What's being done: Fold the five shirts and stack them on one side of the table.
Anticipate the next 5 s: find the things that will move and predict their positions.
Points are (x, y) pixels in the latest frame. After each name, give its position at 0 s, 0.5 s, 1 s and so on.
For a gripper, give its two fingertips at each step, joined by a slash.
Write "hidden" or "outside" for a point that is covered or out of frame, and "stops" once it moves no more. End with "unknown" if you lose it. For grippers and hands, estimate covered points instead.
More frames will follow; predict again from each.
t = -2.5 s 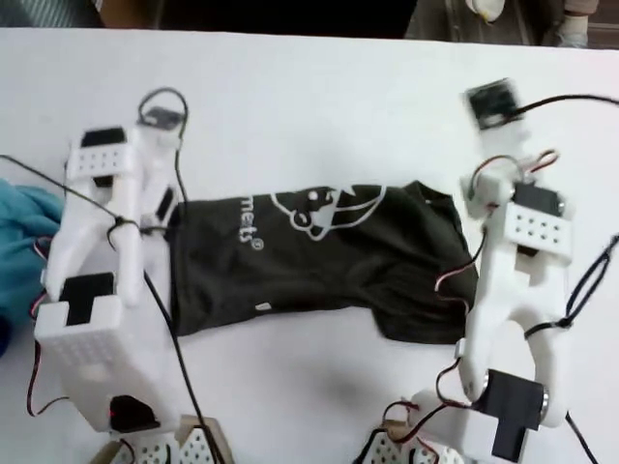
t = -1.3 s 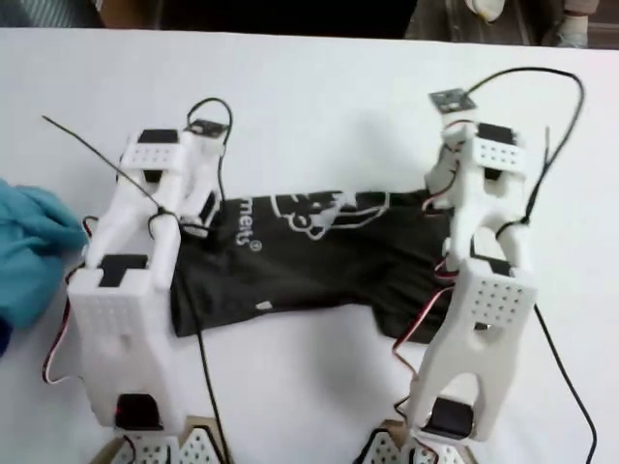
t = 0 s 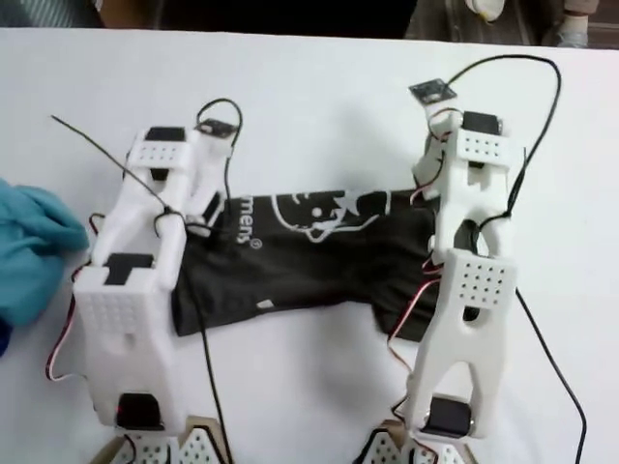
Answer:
black shirt with white print: (331, 260) (331, 259) (331, 258) (331, 258) (331, 258) (328, 256) (320, 251) (309, 248) stops
left gripper: (219, 242)/(201, 240) (219, 242)/(201, 240) (219, 242)/(201, 240) (219, 242)/(201, 240) (219, 242)/(201, 240) (219, 242)/(201, 240) (219, 242)/(201, 240) (219, 242)/(201, 240) (219, 242)/(201, 240) (219, 242)/(201, 240) (232, 242)/(216, 239)
right gripper: (427, 202)/(436, 200) (444, 200)/(460, 197) (443, 226)/(460, 222) (430, 271)/(444, 266) (416, 316)/(428, 311) (419, 317)/(429, 312) (423, 283)/(433, 278) (406, 245)/(416, 240) (417, 222)/(427, 217) (429, 218)/(439, 212) (430, 227)/(443, 220)

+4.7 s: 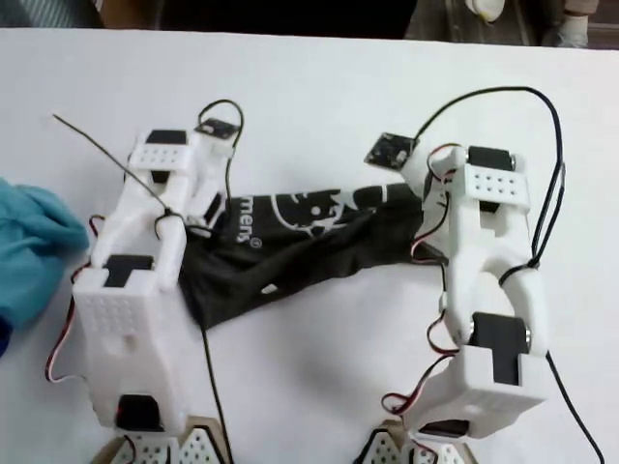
black shirt with white print: (311, 244) (311, 244) (314, 243) (318, 242) (324, 242) (324, 242) (317, 242) (313, 242) stops
left gripper: (219, 242)/(201, 240) (242, 243)/(225, 238) (225, 292)/(207, 286) (210, 312)/(193, 306) (221, 298)/(205, 292) (235, 299)/(219, 291) (208, 296)/(192, 290) (186, 275)/(170, 272) (167, 242)/(152, 241) (225, 217)/(208, 213) (233, 235)/(217, 231)
right gripper: (433, 221)/(444, 216) (428, 230)/(442, 223) (438, 231)/(450, 225) (444, 232)/(456, 227) (443, 233)/(455, 228) (442, 234)/(453, 229) (441, 237)/(453, 232) (443, 240)/(454, 235) (446, 243)/(458, 238) (422, 236)/(433, 231) (423, 218)/(434, 214)

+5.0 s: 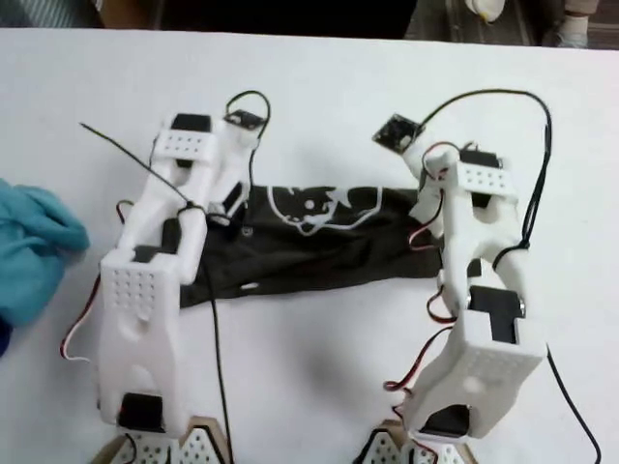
left gripper: (233, 235)/(217, 231) (221, 217)/(204, 214) (215, 226)/(197, 224) (204, 213)/(187, 211) (190, 214)/(173, 213) (175, 218)/(158, 218) (184, 258)/(159, 244) (184, 259)/(158, 246) (189, 249)/(169, 242) (208, 234)/(190, 226) (226, 219)/(210, 211)
right gripper: (423, 218)/(434, 214) (424, 208)/(436, 203) (437, 205)/(449, 200) (447, 197)/(458, 192) (465, 206)/(477, 201) (484, 221)/(499, 214) (486, 233)/(500, 226) (486, 235)/(500, 228) (486, 235)/(500, 228) (511, 256)/(525, 254) (536, 278)/(549, 279)

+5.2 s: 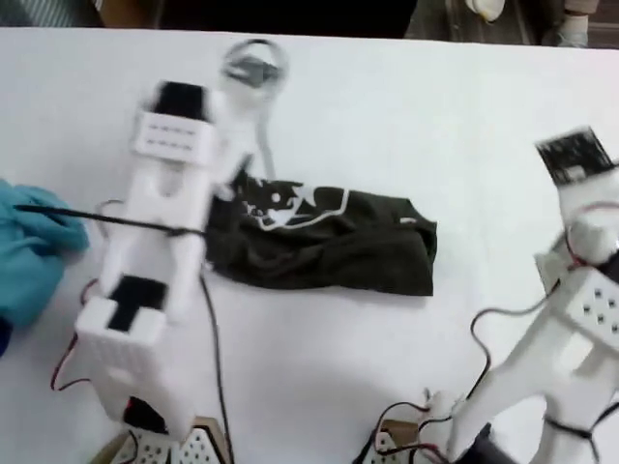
black shirt with white print: (305, 235) (328, 237) (352, 239) (363, 240) stops
left gripper: (234, 213)/(219, 205) (309, 215)/(296, 208) (385, 218)/(373, 211) (420, 224)/(409, 216) (428, 233)/(417, 224) (428, 235)/(415, 226) (416, 229)/(399, 217) (404, 224)/(382, 208) (314, 197)/(284, 188) (219, 187)/(181, 185) (170, 201)/(129, 201)
right gripper: (546, 286)/(559, 289) (557, 335)/(567, 340) (567, 384)/(575, 391) (571, 404)/(578, 412) (571, 404)/(578, 412) (568, 403)/(576, 410) (560, 399)/(568, 406) (553, 395)/(561, 402) (477, 300)/(493, 300) (398, 218)/(420, 212) (355, 212)/(383, 205)

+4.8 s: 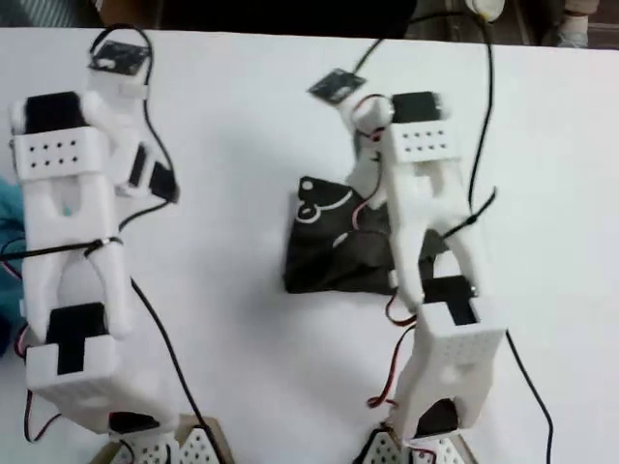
black shirt with white print: (365, 242) (365, 242) (366, 242) (364, 243) (364, 244) (364, 245) (364, 245) (364, 245) (364, 245) (365, 246) (371, 253)
left gripper: (175, 201)/(134, 201) (162, 200)/(122, 201) (162, 200)/(122, 201) (162, 200)/(122, 201) (162, 198)/(122, 199) stops
right gripper: (362, 202)/(387, 194) (344, 227)/(376, 220) (360, 242)/(377, 236) (368, 228)/(379, 223) (374, 242)/(386, 237) (379, 238)/(397, 231) (373, 219)/(398, 211) (349, 223)/(378, 216) (350, 236)/(374, 230) (358, 231)/(370, 226) (383, 237)/(394, 233)

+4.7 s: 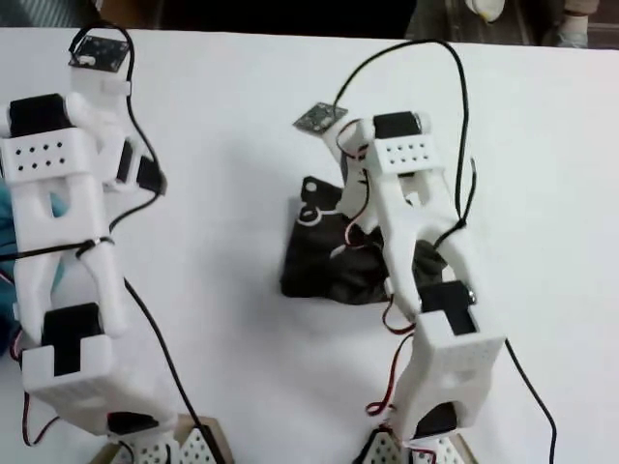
black shirt with white print: (366, 247) (375, 257) (378, 260) (379, 268) (378, 265) (378, 265) (377, 264) (376, 264) (375, 263) (373, 254) (371, 245)
left gripper: (162, 193)/(122, 195) (162, 193)/(122, 195) (162, 192)/(122, 194) (165, 192)/(125, 194) (200, 190)/(161, 189) (305, 215)/(274, 203) (339, 222)/(314, 208) (327, 218)/(307, 207) (314, 214)/(299, 206) (309, 207)/(291, 199) (296, 201)/(274, 193)
right gripper: (359, 228)/(370, 223) (399, 244)/(410, 240) (403, 262)/(415, 258) (409, 292)/(422, 286) (425, 266)/(446, 259) (440, 262)/(462, 262) (444, 259)/(464, 261) (442, 256)/(457, 257) (439, 253)/(451, 253) (435, 218)/(446, 216) (423, 191)/(435, 189)

